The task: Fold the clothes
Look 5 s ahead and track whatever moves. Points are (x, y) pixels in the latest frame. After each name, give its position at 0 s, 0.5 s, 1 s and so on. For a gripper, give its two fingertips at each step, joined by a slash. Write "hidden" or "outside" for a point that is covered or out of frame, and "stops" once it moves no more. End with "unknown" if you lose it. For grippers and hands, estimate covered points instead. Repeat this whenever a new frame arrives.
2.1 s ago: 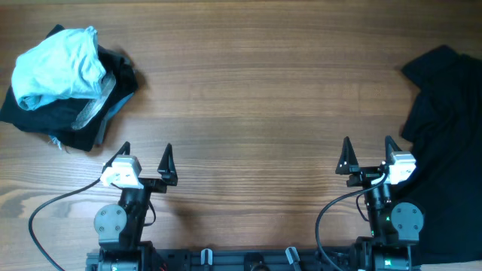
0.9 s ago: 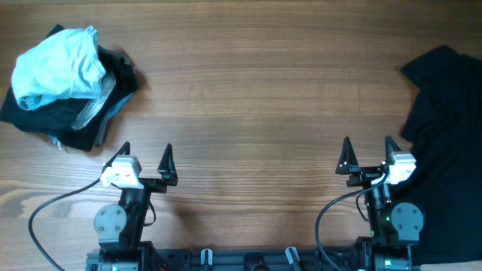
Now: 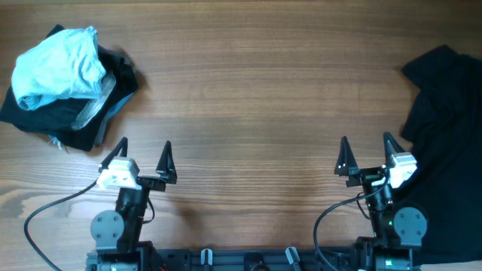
black polo shirt: (449, 157) (449, 157) (449, 157) (449, 157) (439, 155) (385, 146) (320, 134) (320, 134) (320, 134) (276, 132) (307, 127)
robot's left gripper: (125, 138)/(165, 141) (100, 118)/(149, 118) (113, 78)/(158, 76) (115, 73)/(158, 69) (116, 77)/(158, 72) (81, 75)/(129, 68) (87, 71)/(126, 64) (200, 89)/(224, 94) (205, 111)/(205, 111) (138, 133)/(149, 129) (157, 99)/(184, 90)
robot's right gripper: (345, 138)/(384, 133) (339, 91)/(374, 92) (393, 69)/(416, 90) (408, 100)/(428, 120) (399, 107)/(400, 107) (216, 136)/(226, 131) (230, 107)/(252, 96) (359, 54)/(384, 69) (393, 64)/(417, 84) (367, 110)/(394, 131) (408, 108)/(409, 109)

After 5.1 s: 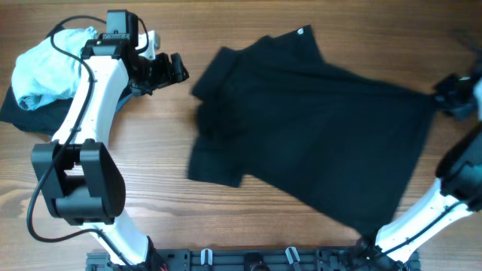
black polo shirt: (313, 126) (331, 123) (306, 122) (268, 119) (272, 120) (282, 123) (282, 123) (251, 117) (243, 115) (258, 116) (276, 116)
robot's left gripper: (158, 86)/(188, 77) (224, 82)/(239, 84) (206, 102)/(206, 101) (155, 106)/(167, 99) (186, 79)/(204, 73) (185, 83)/(204, 77) (199, 69)/(203, 70) (160, 87)/(161, 87) (158, 84)/(175, 82) (161, 78)/(180, 75) (165, 94)/(184, 92)
robot's right gripper: (438, 99)/(443, 107) (421, 63)/(432, 83) (387, 48)/(401, 63) (383, 68)/(401, 83) (378, 77)/(394, 89) (422, 89)/(435, 102) (387, 55)/(402, 69) (346, 86)/(365, 99) (337, 131)/(354, 145) (361, 138)/(361, 138) (402, 117)/(422, 144)

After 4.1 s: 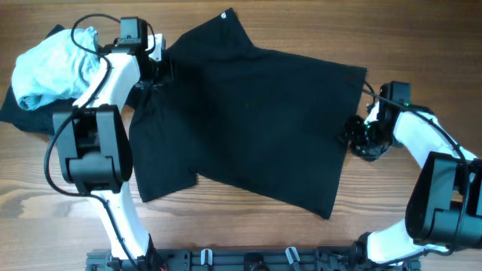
black polo shirt: (243, 115) (261, 116) (279, 116) (294, 117) (294, 117) (294, 117) (294, 117) (294, 117) (294, 117) (294, 117) (296, 107)
robot's left gripper: (161, 80)/(179, 78) (160, 78)/(180, 75) (173, 105)/(188, 102) (168, 104)/(183, 103) (174, 124)/(188, 124) (182, 138)/(216, 138) (194, 183)/(225, 176) (202, 189)/(228, 182) (208, 199)/(230, 196) (213, 210)/(213, 210) (219, 145)/(219, 145)
robot's right gripper: (336, 138)/(352, 151) (389, 128)/(389, 128) (398, 122)/(418, 149) (401, 157)/(425, 188) (401, 176)/(413, 195) (407, 186)/(408, 188) (407, 186)/(408, 187) (406, 185)/(407, 186) (404, 182)/(406, 185) (402, 182)/(404, 185) (403, 156)/(403, 157)

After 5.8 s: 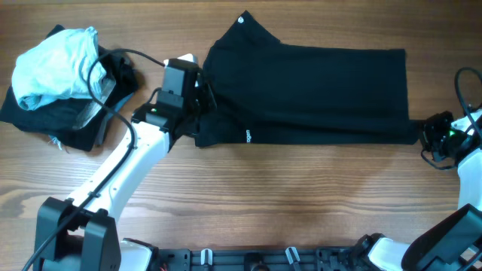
black polo shirt: (294, 90) (294, 89) (294, 89) (294, 89) (283, 93) stops
robot's left gripper: (208, 92)/(208, 92) (202, 85)/(202, 85) (180, 123)/(210, 115) (198, 125)/(204, 124) (178, 137)/(192, 132) (174, 136)/(196, 130) (174, 135)/(196, 128) (189, 117)/(209, 113) (205, 107)/(228, 105) (213, 119)/(234, 120) (223, 124)/(232, 125)
robot's right gripper: (417, 122)/(418, 125) (415, 109)/(418, 115) (401, 116)/(417, 144) (399, 125)/(415, 151) (393, 121)/(400, 129) (379, 123)/(383, 129) (384, 80)/(392, 98) (370, 85)/(372, 96) (383, 63)/(390, 76) (354, 99)/(378, 111) (352, 100)/(375, 111)

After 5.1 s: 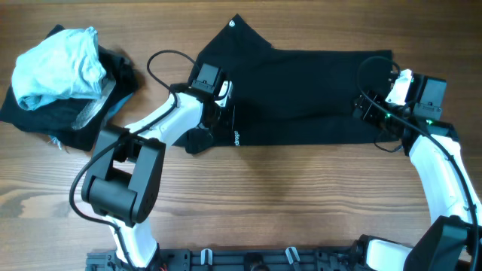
robot's left gripper: (227, 124)/(230, 125) (225, 97)/(226, 97) (185, 109)/(197, 109) (199, 96)/(199, 96) (211, 112)/(212, 112) (236, 118)/(237, 118) (220, 109)/(236, 108) (233, 123)/(236, 123) (238, 110)/(238, 110) (217, 92)/(235, 93) (222, 101)/(228, 101)

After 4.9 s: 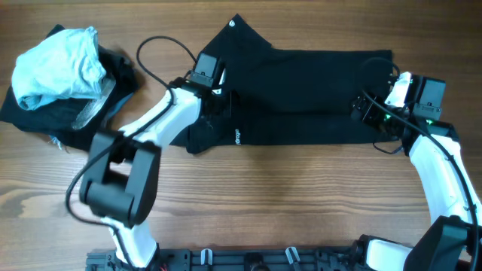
black polo shirt: (282, 93) (282, 93) (282, 93) (267, 99) (254, 106) (257, 111) (259, 115) (259, 117) (257, 126) (256, 130) (255, 133)
robot's left gripper: (220, 108)/(221, 108) (199, 77)/(212, 75) (177, 142)/(202, 138) (158, 149)/(159, 148) (152, 150)/(155, 148) (141, 170)/(160, 161) (138, 125)/(145, 122) (148, 166)/(165, 157) (156, 186)/(156, 186) (138, 163)/(161, 153) (145, 51)/(176, 40)
robot's right gripper: (350, 102)/(374, 115) (350, 103)/(375, 116) (353, 106)/(382, 122) (353, 120)/(375, 136) (359, 150)/(360, 151) (382, 126)/(401, 141) (367, 114)/(383, 130) (351, 164)/(362, 176) (363, 182)/(366, 184) (372, 144)/(393, 163) (374, 86)/(397, 103)

